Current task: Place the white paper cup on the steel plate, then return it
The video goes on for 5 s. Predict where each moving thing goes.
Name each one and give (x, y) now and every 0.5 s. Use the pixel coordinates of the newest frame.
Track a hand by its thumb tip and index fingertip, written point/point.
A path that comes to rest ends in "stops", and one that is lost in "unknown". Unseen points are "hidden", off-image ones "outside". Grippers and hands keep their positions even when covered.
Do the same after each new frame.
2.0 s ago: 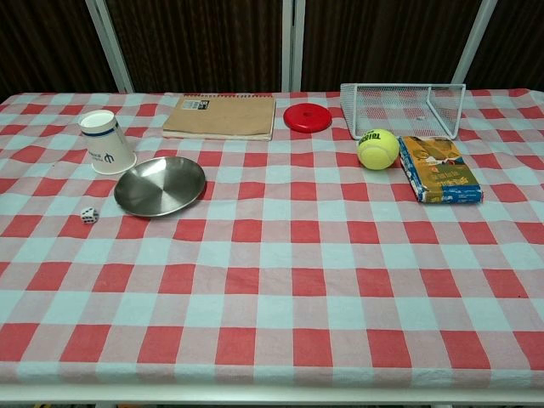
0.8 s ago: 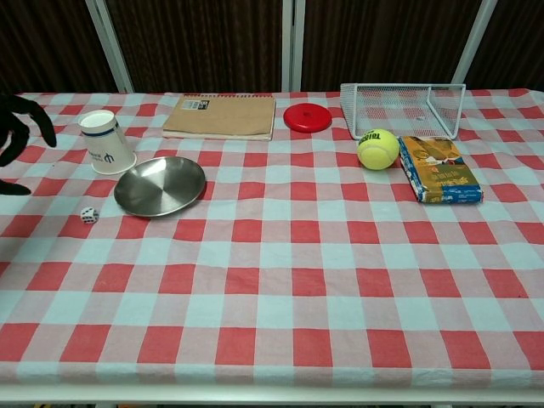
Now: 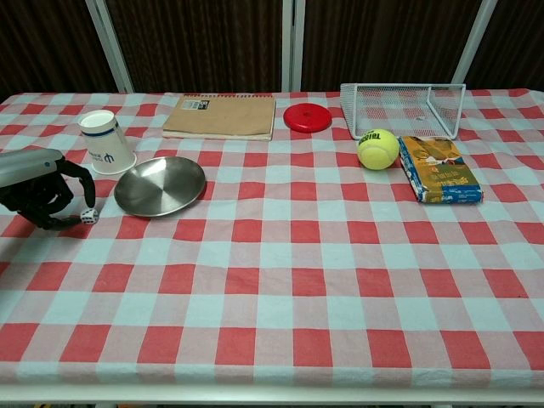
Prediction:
white die: (89, 216) (91, 215) (92, 197) (131, 179) (149, 187) (139, 186) (137, 185) (137, 185) (137, 185) hidden hidden
white paper cup: (107, 143) (107, 143) (107, 143) (107, 143) (107, 143) (107, 143) (107, 143) (104, 145) (125, 133) (142, 157) (154, 168)
black five-fingered robot hand: (80, 219)/(91, 206) (88, 220)/(96, 208) (90, 203)/(97, 190) (128, 181)/(137, 167) (129, 173)/(138, 152) (81, 143)/(83, 110) (98, 142)/(98, 106) (108, 137)/(103, 112) (129, 124)/(127, 99) (148, 151)/(148, 125) (160, 161)/(159, 136)

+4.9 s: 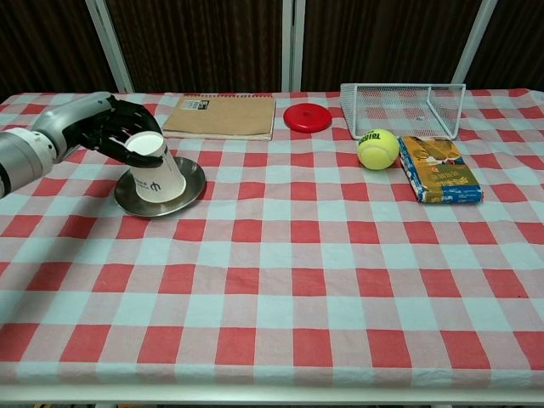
white paper cup: (156, 168) (148, 169) (167, 178) (150, 163) (146, 161) (156, 167) (166, 173) (165, 164) (139, 141) (121, 134) (125, 141)
black five-fingered robot hand: (162, 161)/(161, 136) (156, 161)/(153, 137) (174, 173)/(175, 145) (158, 156)/(156, 130) (155, 153)/(151, 128) (166, 161)/(164, 135) (174, 167)/(173, 139) (173, 159)/(172, 131) (148, 134)/(143, 107) (117, 111)/(101, 72) outside

